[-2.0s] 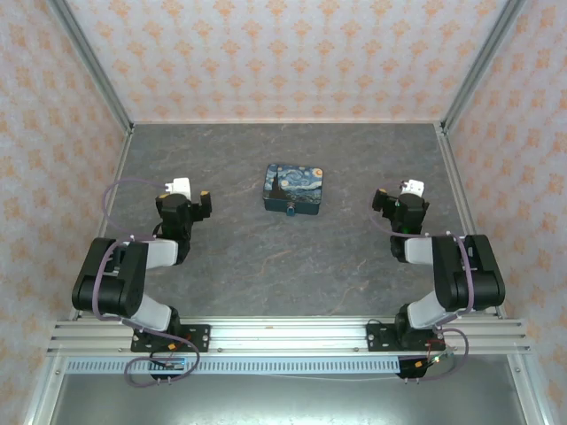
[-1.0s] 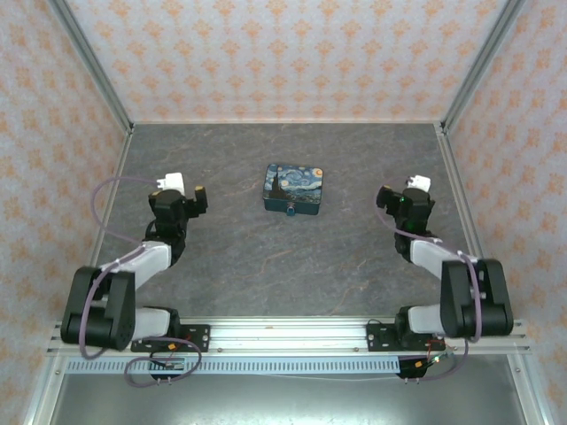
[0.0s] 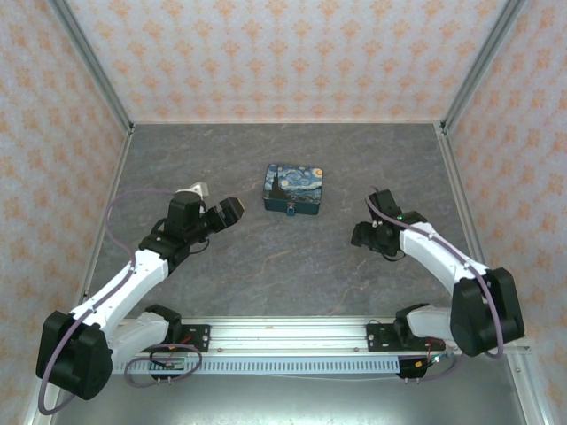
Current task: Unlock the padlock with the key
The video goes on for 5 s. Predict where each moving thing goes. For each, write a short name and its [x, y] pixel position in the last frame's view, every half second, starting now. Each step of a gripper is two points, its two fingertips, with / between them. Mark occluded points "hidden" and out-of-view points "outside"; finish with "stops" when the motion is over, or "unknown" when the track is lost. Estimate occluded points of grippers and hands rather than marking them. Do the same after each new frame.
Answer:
robot's left gripper: [217, 216]/[239, 205] [223, 217]/[243, 206] [223, 222]/[244, 212] [213, 231]/[234, 219] [210, 231]/[232, 219] [211, 224]/[234, 214] [214, 223]/[238, 213] stops
robot's right gripper: [359, 239]/[381, 245] [383, 231]/[402, 237] [390, 230]/[404, 234] [391, 231]/[405, 236] [391, 237]/[405, 241] [396, 242]/[407, 245] [397, 243]/[404, 245] [398, 242]/[405, 244] [401, 243]/[409, 245] [404, 243]/[404, 243] [400, 242]/[401, 242]

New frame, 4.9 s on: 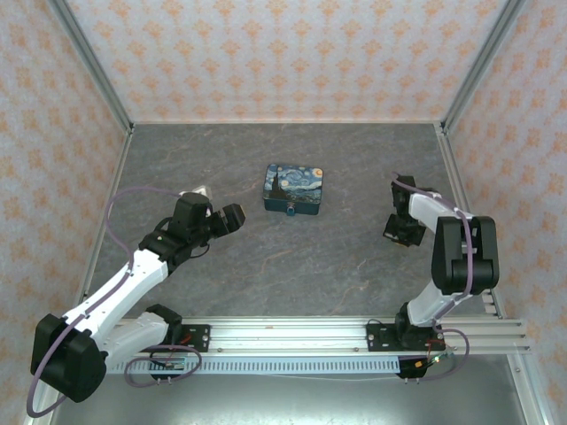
small metal key: [402, 244] hidden hidden [320, 212] [308, 205] [283, 198] [271, 198] [269, 200] stops
robot's left gripper: [215, 222]/[239, 212] [214, 221]/[239, 212] [211, 217]/[234, 205] [231, 215]/[245, 198] [244, 208]/[254, 189] [260, 211]/[261, 191] [270, 208]/[269, 193] [270, 208]/[268, 191] [272, 211]/[270, 192] [273, 207]/[271, 193] [273, 205]/[272, 195]
robot's right gripper: [402, 243]/[402, 243] [398, 237]/[399, 237] [384, 219]/[384, 220] [335, 212]/[335, 212] [314, 208]/[315, 208] [287, 198]/[287, 198] [274, 197]/[275, 197] [273, 201]/[273, 201] stops

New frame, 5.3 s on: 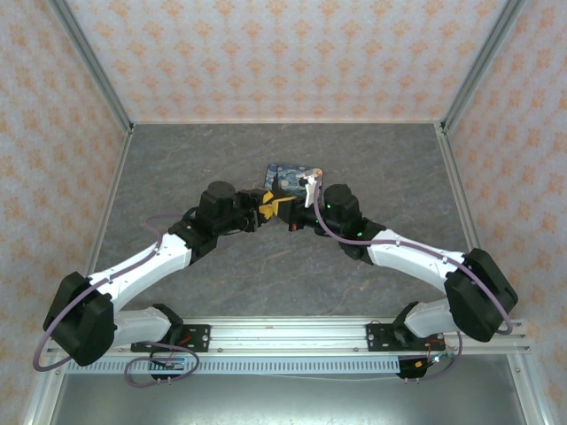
small metal key: [268, 204] [268, 204] [268, 204] [268, 198] [268, 187] [268, 177] [266, 175] [265, 175] [269, 186] [278, 203] [285, 212]
robot's left gripper: [273, 205]/[272, 196] [273, 205]/[272, 197] [272, 203]/[272, 200] [265, 198]/[265, 198] [251, 167]/[251, 167] [266, 160]/[266, 160] [266, 161]/[266, 161] [266, 161]/[266, 161] [266, 161]/[266, 161] [245, 165]/[258, 167] [234, 175]/[262, 168]
robot's right gripper: [274, 204]/[274, 204] [274, 204]/[274, 204] [275, 203]/[275, 203] [276, 207]/[282, 204] [281, 198]/[288, 197] [273, 182]/[274, 179] [265, 181]/[265, 180] [264, 180]/[264, 179] [265, 180]/[265, 180] [281, 205]/[281, 205] [303, 220]/[303, 220]

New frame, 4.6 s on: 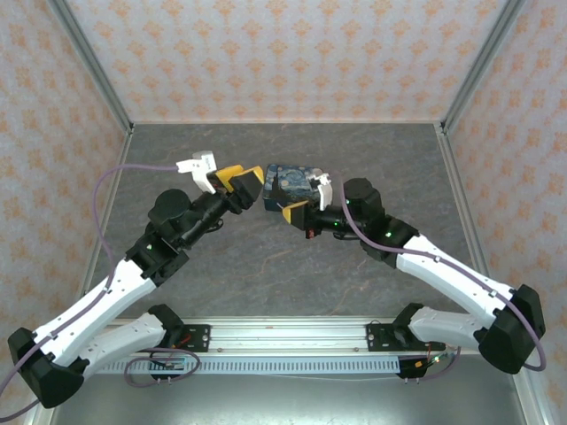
Starry Night tin box with padlock: [292, 189] [291, 191] [290, 192] [289, 193] [280, 199] [275, 202] [275, 202] [275, 202] [276, 207] [275, 215] [274, 216]
small metal key: [280, 206] [286, 213] [293, 220] [299, 228] [297, 228] [304, 223] [322, 216] [333, 219] [337, 220] [333, 219] [312, 218]
robot's left gripper: [242, 167]/[260, 168] [233, 176]/[261, 167] [252, 189]/[278, 180] [247, 200]/[272, 190] [233, 214]/[259, 204] [223, 212]/[250, 202] [261, 188]/[291, 185] [288, 193]/[317, 193] [296, 197]/[324, 198] [289, 218]/[317, 222] [259, 222]/[287, 226]
robot's right gripper: [286, 211]/[286, 211] [304, 221]/[305, 221] [305, 231]/[305, 231] [304, 232]/[305, 232] [300, 232]/[301, 232] [302, 229]/[302, 229] [332, 218]/[332, 218] [337, 223]/[337, 223] [343, 222]/[344, 222] [342, 222]/[343, 222] [316, 224]/[316, 224]

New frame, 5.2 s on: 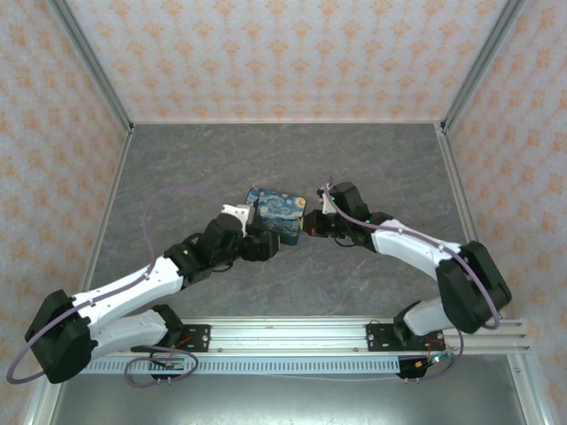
Starry Night tin box with padlock: [274, 216] [273, 216] [274, 216] [274, 215] [275, 213] [277, 211] [277, 210] [282, 209] stops
small metal key: [300, 218] [283, 205] [283, 206] [283, 206] [283, 206] [283, 206] [283, 206] [300, 224] [300, 235] stops
robot's left gripper: [248, 234]/[276, 238] [236, 244]/[261, 243] [249, 243]/[270, 243] [258, 237]/[275, 238] [266, 233]/[278, 234] [270, 234]/[278, 234] [271, 234]/[276, 233] [278, 232]/[283, 230] [285, 232]/[290, 229] [289, 232]/[292, 230] [290, 233]/[293, 230]
robot's right gripper: [302, 224]/[303, 224] [285, 212]/[285, 212] [285, 213]/[285, 213] [285, 213]/[285, 213] [285, 213]/[285, 213] [285, 213]/[285, 213] [285, 212]/[286, 212] [304, 228]/[304, 228] [302, 241]/[302, 241] stops

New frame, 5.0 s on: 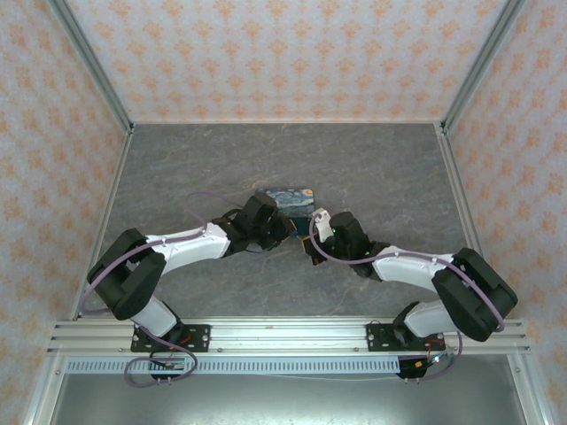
small metal key: [299, 237] [298, 236] [298, 234] [298, 232] [298, 230] [297, 229] [295, 226] [295, 224] [294, 223] [296, 221] [298, 228]
robot's left gripper: [290, 233]/[293, 230] [290, 233]/[293, 230] [290, 230]/[293, 227] [290, 228]/[293, 226] [291, 227]/[294, 224] [291, 227]/[294, 224] [289, 225]/[292, 222] [289, 224]/[292, 221] [288, 224]/[292, 221] [293, 222]/[296, 219] [293, 230]/[297, 227]
robot's right gripper: [304, 241]/[304, 241] [302, 239]/[302, 239] [302, 235]/[302, 235] [302, 233]/[302, 233] [302, 232]/[302, 232] [301, 231]/[302, 231] [300, 229]/[300, 229] [299, 226]/[299, 226] [298, 225]/[298, 225] [300, 222]/[300, 222] [301, 233]/[301, 233]

